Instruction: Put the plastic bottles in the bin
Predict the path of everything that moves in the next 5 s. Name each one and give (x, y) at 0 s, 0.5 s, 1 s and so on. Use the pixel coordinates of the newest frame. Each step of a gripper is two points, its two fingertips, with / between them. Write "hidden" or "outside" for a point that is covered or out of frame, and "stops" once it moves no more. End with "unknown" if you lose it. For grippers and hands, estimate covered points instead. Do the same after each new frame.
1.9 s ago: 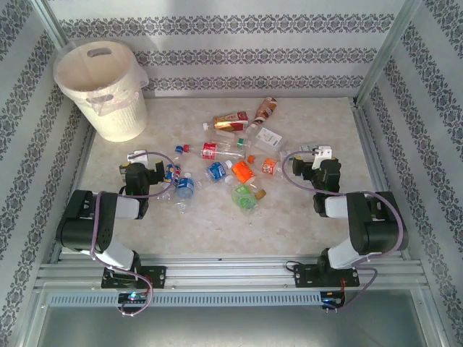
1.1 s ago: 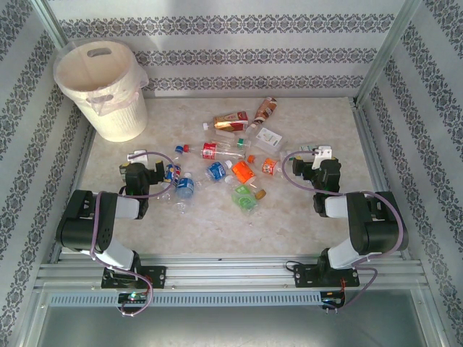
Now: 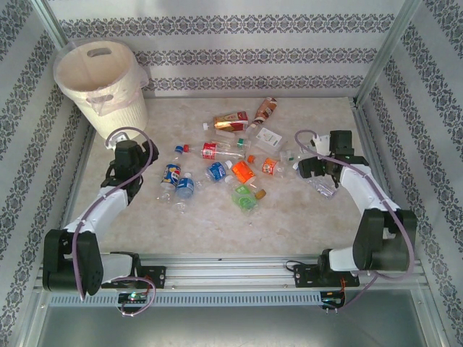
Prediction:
clear water bottle with white cap: (316, 179) (313, 181) (311, 173) (281, 130) (255, 126) (237, 123) (227, 124) (162, 93) hidden hidden hidden
robot's left gripper: (126, 158)/(148, 145) (127, 161)/(148, 146) (129, 159)/(150, 144) (182, 130)/(197, 125) (225, 119)/(238, 118) (236, 117)/(245, 116) (231, 116)/(238, 115) (148, 76)/(162, 72) (73, 43)/(86, 35) (90, 46)/(102, 40) (100, 66)/(112, 60)
robot's right gripper: (304, 167)/(328, 161) (309, 192)/(329, 186) (310, 185)/(322, 180) (279, 145)/(289, 142) (242, 140)/(250, 138) (232, 140)/(239, 137) (230, 140)/(244, 134) (265, 120)/(287, 121) (277, 122)/(300, 126) (284, 125)/(308, 130) (287, 125)/(311, 131)

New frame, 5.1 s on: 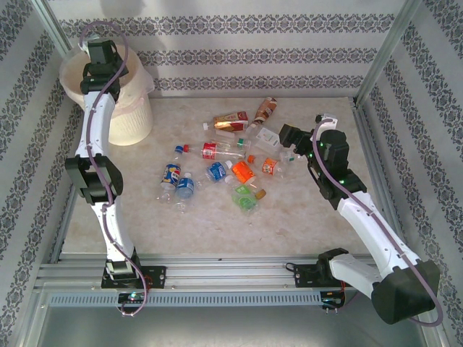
orange-label bottle with gold cap: (247, 177) (247, 177) (247, 177) (247, 177) (247, 176) (246, 175) (244, 164) (241, 150) (235, 146) (228, 144) (221, 143)
bright green-label bottle: (243, 196) (243, 196) (243, 196) (243, 196) (241, 196) (232, 197) stops
robot's left gripper: (102, 68)/(114, 61) (112, 69)/(127, 59) (115, 67)/(135, 54) (126, 66)/(148, 53) (183, 116)/(203, 106) (183, 138)/(203, 126) (184, 140)/(203, 129) (201, 141)/(216, 132) (221, 144)/(231, 134) (224, 140)/(230, 134) (215, 133)/(224, 127)
robot's right gripper: (287, 126)/(311, 131) (286, 127)/(310, 133) (278, 143)/(301, 149) (259, 175)/(279, 175) (250, 186)/(266, 183) (246, 186)/(263, 182) (250, 185)/(261, 182) (245, 167)/(254, 164) (229, 164)/(237, 161) (222, 166)/(235, 161) (237, 150)/(257, 145)

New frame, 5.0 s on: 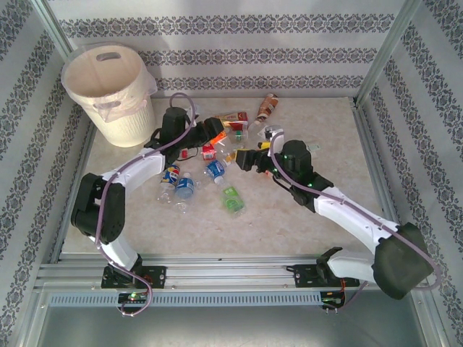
orange-label bottle with gold cap: (221, 143) (193, 112) (126, 58) (84, 58) hidden hidden hidden hidden hidden hidden hidden
robot's left gripper: (215, 132)/(223, 126) (183, 104)/(196, 98) (109, 49)/(126, 42) (76, 51)/(93, 45) (69, 70)/(85, 67) (69, 75)/(91, 73) (78, 67)/(107, 62) (118, 65)/(148, 59) (167, 119)/(195, 119) (171, 185)/(197, 185) (175, 198)/(200, 197)
robot's right gripper: (238, 150)/(258, 145) (257, 147)/(279, 148) (256, 148)/(279, 149) (254, 148)/(276, 148) (255, 148)/(278, 147) (256, 148)/(280, 147) (259, 148)/(283, 147) (261, 149)/(284, 150) (258, 145)/(281, 148) (259, 150)/(282, 154) (257, 150)/(280, 154)

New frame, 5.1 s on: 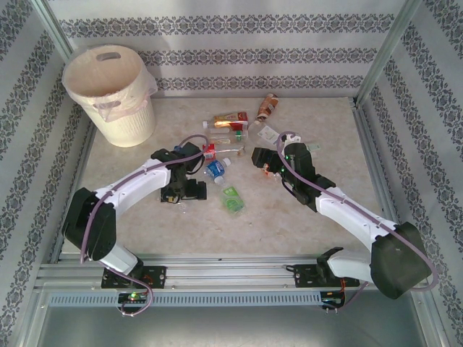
light-blue-label water bottle: (184, 192) (187, 191) hidden hidden (172, 88) (155, 84) (125, 77) (96, 70) hidden hidden hidden
Pepsi bottle with blue cap: (170, 176) (170, 176) (167, 175) (161, 174) stops
robot's left gripper: (174, 199)/(200, 199) (179, 204)/(203, 204) (182, 202)/(199, 201) (181, 183)/(198, 182) (180, 128)/(198, 128) (135, 75)/(154, 71) (101, 70)/(119, 66) (92, 86)/(109, 82) (88, 87)/(109, 81) (92, 81)/(118, 70) (117, 73)/(139, 60)
robot's right gripper: (257, 150)/(280, 154) (257, 150)/(280, 154) (257, 150)/(280, 154) (255, 149)/(278, 153) (249, 140)/(271, 143) (249, 131)/(271, 134) (253, 132)/(276, 134) (259, 134)/(283, 138) (266, 136)/(289, 141) (288, 136)/(310, 146) (311, 135)/(326, 155)

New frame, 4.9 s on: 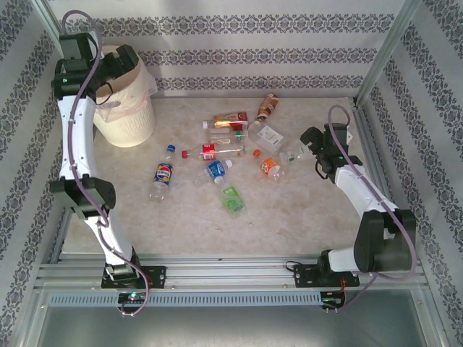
clear bottle with pale green label: (301, 152) (301, 153) (300, 154) (300, 154) (301, 150) (272, 142) (257, 135) (243, 128) (228, 121) (173, 91) (118, 61)
robot's left gripper: (109, 70)/(132, 57) (132, 105)/(149, 91) (129, 121)/(146, 106) (130, 127)/(148, 112) (154, 128)/(170, 117) (207, 124)/(226, 125) (234, 124)/(251, 129) (246, 130)/(257, 133) (222, 123)/(235, 125) (133, 85)/(149, 80) (106, 64)/(122, 57)
robot's right gripper: (309, 136)/(326, 154) (313, 135)/(321, 156) (311, 136)/(317, 154) (308, 140)/(314, 154) (309, 130)/(317, 142) (274, 114)/(284, 124) (252, 109)/(261, 118) (248, 106)/(256, 116) (277, 91)/(288, 109) (296, 135)/(309, 151) (287, 135)/(304, 143)

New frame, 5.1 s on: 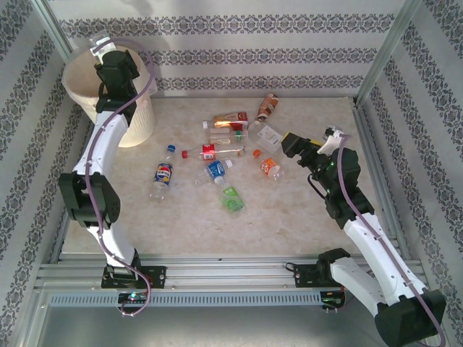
square clear bottle with white label: (268, 136) (268, 136) (268, 136) (268, 136) (268, 136) (268, 136) (268, 136) (269, 135) (269, 130) (264, 116) (244, 121)
robot's left gripper: (104, 62)/(120, 55) (98, 60)/(112, 54) (102, 69)/(122, 63) (106, 69)/(132, 60) (125, 66)/(146, 53) (148, 92)/(166, 78) (150, 112)/(167, 96) (151, 113)/(167, 97) (170, 116)/(185, 102) (209, 116)/(225, 106) (228, 124)/(244, 116)
robot's right gripper: (287, 133)/(305, 140) (286, 133)/(305, 139) (281, 133)/(302, 139) (282, 132)/(302, 139) (273, 130)/(295, 130) (272, 137)/(292, 130) (265, 146)/(282, 135) (269, 148)/(284, 139) (270, 144)/(286, 135) (263, 132)/(281, 126) (240, 140)/(256, 133)

